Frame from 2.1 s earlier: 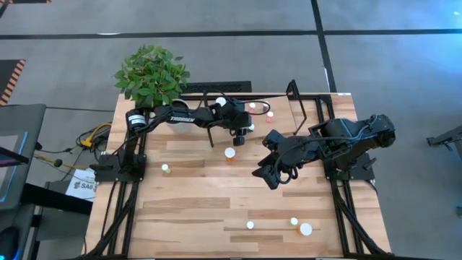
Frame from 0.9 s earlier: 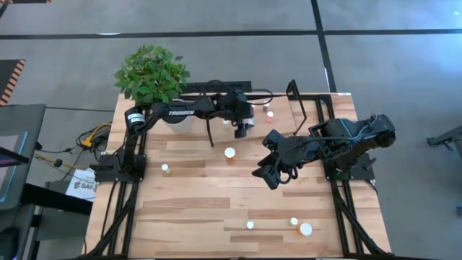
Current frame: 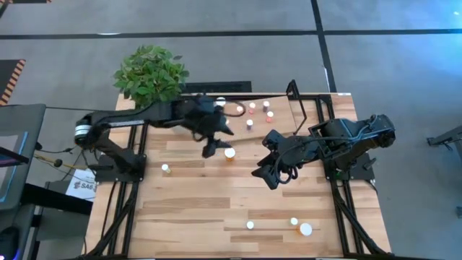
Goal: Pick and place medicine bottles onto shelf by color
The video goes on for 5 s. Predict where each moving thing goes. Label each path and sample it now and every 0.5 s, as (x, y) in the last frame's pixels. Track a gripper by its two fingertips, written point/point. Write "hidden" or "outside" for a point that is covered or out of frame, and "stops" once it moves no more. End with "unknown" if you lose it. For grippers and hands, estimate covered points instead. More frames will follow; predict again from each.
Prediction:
robot's left gripper: (233, 135)/(232, 146) (216, 136)/(217, 147) (214, 128)/(218, 140) (213, 127)/(218, 138) (212, 125)/(217, 135) (212, 136)/(215, 146) (211, 136)/(214, 147) (211, 135)/(214, 146) stops
robot's right gripper: (252, 175)/(258, 165) (250, 172)/(255, 162) (238, 169)/(244, 159) (241, 194)/(244, 184) (255, 196)/(259, 187) (280, 199)/(287, 192) (287, 216)/(296, 206) (294, 217)/(301, 206) (290, 220)/(294, 211) (290, 223)/(294, 214) (293, 225)/(298, 216)

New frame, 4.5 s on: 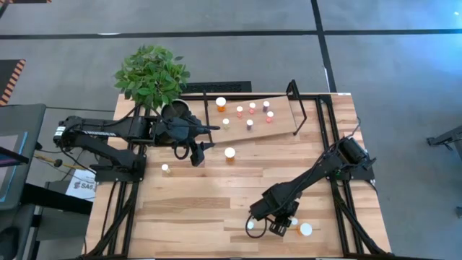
yellow bottle with white cap: (293, 222) (294, 223) (295, 223) (295, 223) (296, 224) (291, 209) (283, 179) (277, 150) (281, 135) (286, 120) (279, 119)
robot's left gripper: (211, 132)/(214, 143) (210, 132)/(214, 143) (210, 131)/(214, 142) (209, 131)/(214, 142) (209, 131)/(213, 142) (208, 128)/(212, 139) (205, 124)/(210, 134) (202, 115)/(208, 123) (198, 106)/(205, 115) (196, 100)/(202, 109) (194, 97)/(200, 106)
robot's right gripper: (290, 223)/(294, 214) (293, 225)/(298, 216) (293, 226)/(298, 216) (295, 227)/(300, 217) (295, 225)/(299, 219) (290, 215)/(294, 208) (283, 179)/(286, 172) (275, 151)/(279, 145) (277, 132)/(282, 128) (283, 121)/(290, 118) (274, 119)/(280, 116)

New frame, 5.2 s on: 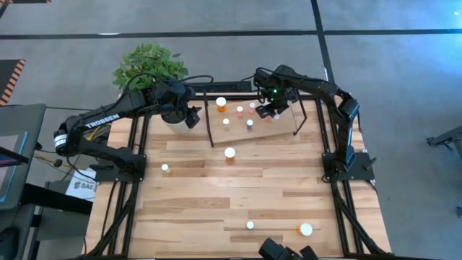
yellow bottle with white cap: (276, 119) (281, 121) hidden hidden hidden hidden hidden hidden (289, 117) (288, 123) (287, 133)
robot's left gripper: (195, 99)/(201, 107) (195, 99)/(201, 107) (195, 100)/(201, 108) (196, 102)/(202, 110) (196, 102)/(202, 110) (196, 102)/(202, 111) (194, 103)/(201, 112) (195, 103)/(201, 111) (195, 103)/(201, 111) (196, 105)/(202, 113) (206, 110)/(211, 119)
robot's right gripper: (273, 119)/(279, 116) (280, 123)/(285, 118) (276, 124)/(279, 118) (276, 123)/(278, 117) (278, 120)/(279, 114) (277, 118)/(277, 112) (280, 121)/(281, 115) (286, 118)/(286, 111) (290, 120)/(289, 114) (286, 127)/(287, 121) (282, 139)/(285, 133)

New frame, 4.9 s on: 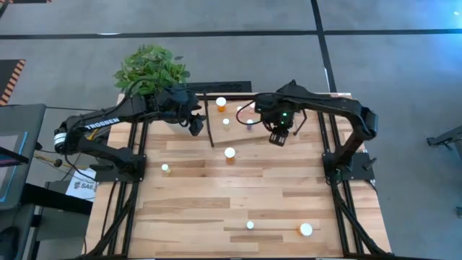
yellow bottle with white cap: (289, 129) (276, 150) (262, 171) (254, 175) (245, 170) (241, 170) (240, 170) (241, 170) (242, 170) (244, 160) (247, 149)
robot's left gripper: (201, 108)/(207, 116) (221, 124)/(222, 137) (229, 161)/(225, 174) (236, 161)/(233, 178) (238, 159)/(236, 178) (241, 161)/(240, 178) (242, 166)/(242, 174) (242, 168)/(242, 173) (242, 168)/(242, 172) (245, 164)/(245, 169) (249, 152)/(248, 156)
robot's right gripper: (282, 136)/(284, 130) (280, 159)/(286, 156) (258, 175)/(265, 175) (248, 174)/(256, 176) (239, 169)/(247, 172) (238, 168)/(244, 171) (238, 168)/(245, 171) (239, 168)/(246, 169) (240, 168)/(248, 166) (246, 149)/(251, 144) (252, 153)/(257, 142)

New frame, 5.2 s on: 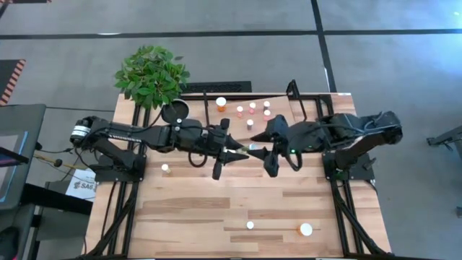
yellow bottle with white cap: (247, 149) (246, 149) (247, 149) (247, 149) (247, 149) (247, 149) (254, 147) (274, 142) hidden hidden hidden
robot's left gripper: (249, 152)/(249, 156) (249, 151)/(249, 155) (249, 151)/(249, 155) (249, 151)/(248, 155) (249, 151)/(248, 155) (249, 151)/(248, 155) (248, 144)/(247, 159) (244, 142)/(245, 157) (242, 141)/(243, 156) (238, 135)/(241, 148) (236, 128)/(239, 141)
robot's right gripper: (247, 152)/(252, 139) (241, 152)/(246, 139) (244, 154)/(248, 143) (243, 152)/(246, 144) (244, 155)/(247, 145) (244, 153)/(246, 147) (250, 152)/(252, 146) (274, 145)/(278, 140) (276, 134)/(280, 129) (274, 125)/(279, 121) (272, 128)/(276, 123)

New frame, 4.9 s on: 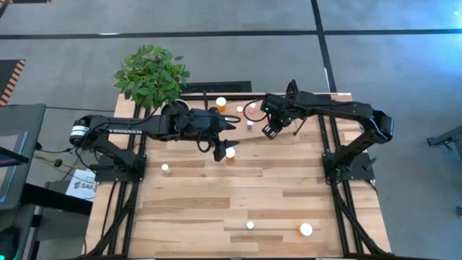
robot's left gripper: (236, 129)/(239, 142) (236, 128)/(239, 141) (235, 127)/(239, 140) (235, 126)/(239, 139) (234, 126)/(238, 139) (234, 126)/(238, 139) (234, 126)/(238, 139) (232, 128)/(237, 140) (227, 133)/(232, 146) (228, 152)/(230, 165) (226, 164)/(228, 178)
robot's right gripper: (272, 126)/(277, 122) (269, 129)/(274, 126) (267, 132)/(272, 129) (265, 127)/(269, 125) (262, 128)/(267, 125) (261, 129)/(267, 125) (262, 130)/(270, 124) (274, 139)/(281, 131) (289, 187)/(298, 181) (305, 227)/(319, 222) (301, 233)/(315, 230)

